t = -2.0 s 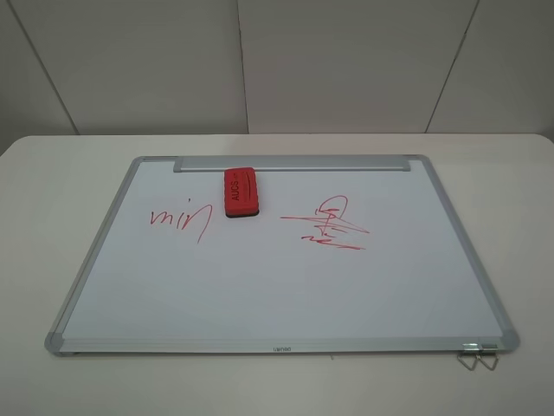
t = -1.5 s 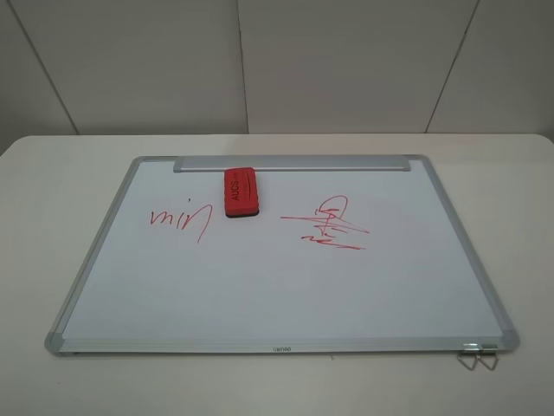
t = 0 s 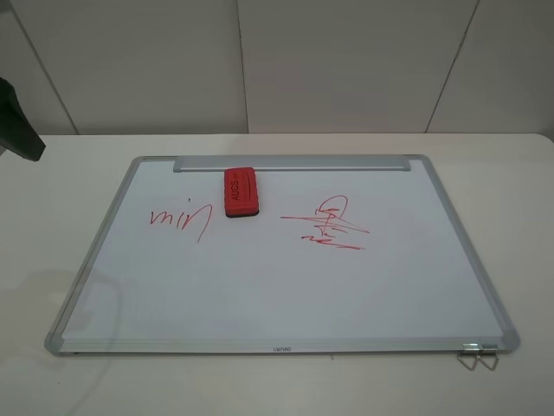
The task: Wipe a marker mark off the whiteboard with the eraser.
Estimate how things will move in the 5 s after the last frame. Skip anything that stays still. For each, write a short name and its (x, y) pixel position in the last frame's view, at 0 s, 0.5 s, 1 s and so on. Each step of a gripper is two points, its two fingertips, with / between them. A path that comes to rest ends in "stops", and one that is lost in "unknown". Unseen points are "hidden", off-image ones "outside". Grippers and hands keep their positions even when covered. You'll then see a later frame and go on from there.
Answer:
black robot gripper: (0, 158)/(38, 160) (63, 155)/(110, 158) (126, 153)/(182, 155) (193, 160)/(248, 164) (201, 169)/(256, 171) (206, 181)/(258, 182) (212, 186)/(262, 184) (214, 195)/(261, 193) (220, 197)/(259, 194) (222, 198)/(259, 195) (218, 193)/(254, 192)

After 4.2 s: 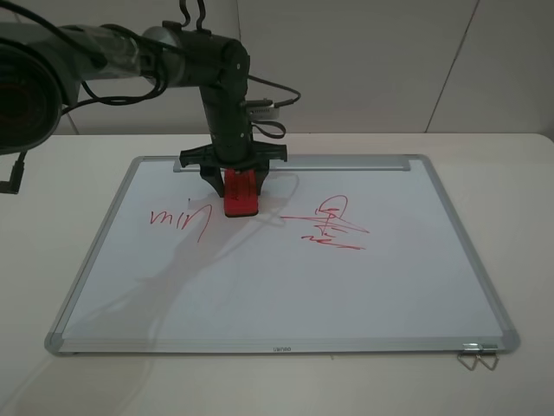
red whiteboard eraser: (241, 192) (241, 192) (230, 182) (201, 175) (149, 199) (151, 212) (162, 215) (190, 218) (221, 221) (162, 230) (141, 237)
black robot gripper: (222, 198)/(259, 195) (222, 198)/(259, 195) (211, 186)/(247, 187) (181, 177)/(218, 183) (127, 200)/(165, 206) (130, 212)/(167, 217) (142, 213)/(176, 223) (170, 215)/(203, 226) (201, 216)/(233, 228) (140, 229)/(176, 237) (119, 236)/(155, 245)

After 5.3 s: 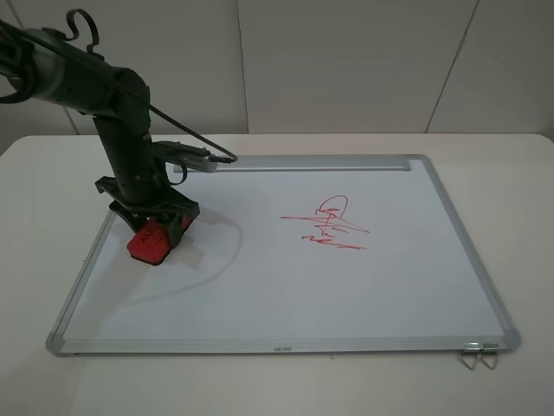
red whiteboard eraser: (160, 237) (188, 228) (201, 227) (167, 248) (135, 269) (119, 277) stops
black robot gripper: (139, 233)/(174, 247) (167, 226)/(203, 237) (179, 227)/(218, 235) (145, 252)/(186, 256) (111, 276)/(156, 276) (93, 287)/(141, 287) (88, 276)/(145, 274) (42, 218)/(74, 217) (0, 165)/(10, 166) outside outside

